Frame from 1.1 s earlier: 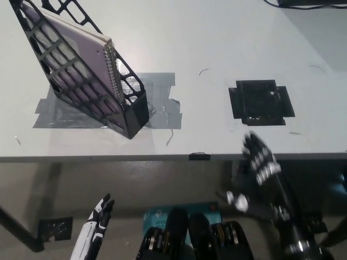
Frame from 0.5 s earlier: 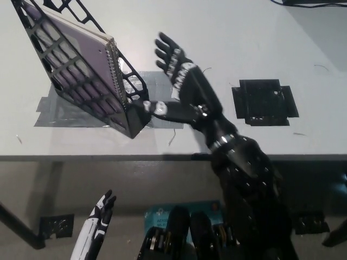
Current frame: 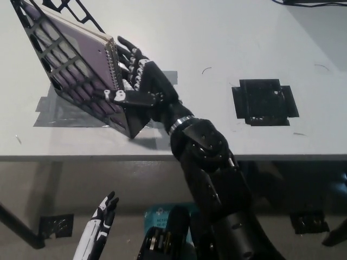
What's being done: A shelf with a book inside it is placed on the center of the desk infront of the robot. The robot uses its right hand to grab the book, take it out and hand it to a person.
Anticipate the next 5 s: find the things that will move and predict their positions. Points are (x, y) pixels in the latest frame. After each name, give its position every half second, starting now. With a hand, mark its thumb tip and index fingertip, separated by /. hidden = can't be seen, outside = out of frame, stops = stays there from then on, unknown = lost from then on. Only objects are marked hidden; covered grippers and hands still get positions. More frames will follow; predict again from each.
purple spiral notebook: (82, 64) (82, 64) (82, 64) (83, 64) (88, 62) (93, 60) (91, 61) (86, 63) (89, 60) (93, 53) (101, 27)
left robot hand: (117, 199)/(113, 192) (118, 202)/(116, 190) (119, 208)/(119, 188) (120, 205)/(121, 185) (120, 203)/(121, 183) (121, 202)/(122, 181) (121, 200)/(122, 179) (121, 198)/(123, 177) (123, 196)/(124, 175) (127, 197)/(125, 174) (129, 195)/(127, 172)
right robot hand: (94, 93)/(118, 37) (82, 89)/(104, 36) (76, 81)/(99, 32) (73, 76)/(99, 32) (84, 69)/(106, 39) (94, 64)/(113, 44) (93, 68)/(113, 45) (88, 76)/(111, 46) (97, 67)/(114, 43) (101, 53)/(121, 33) (114, 12)/(142, 2)

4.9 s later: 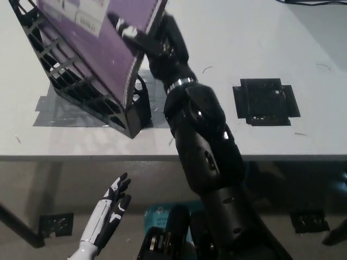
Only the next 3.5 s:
purple spiral notebook: (101, 31) (102, 11) (169, 8) (238, 24) (221, 63) (211, 64) hidden hidden
left robot hand: (129, 195)/(126, 173) (130, 193)/(127, 171) (129, 195)/(128, 174) (128, 201)/(126, 179) (127, 201)/(123, 179) (126, 200)/(123, 178) (126, 199)/(123, 179) (123, 199)/(123, 179)
right robot hand: (110, 15)/(138, 3) (133, 0)/(158, 0) (225, 0)/(229, 0) (284, 10)/(272, 8) (265, 58)/(258, 48) (251, 69)/(245, 56) (265, 84)/(260, 60) (264, 136)/(277, 104)

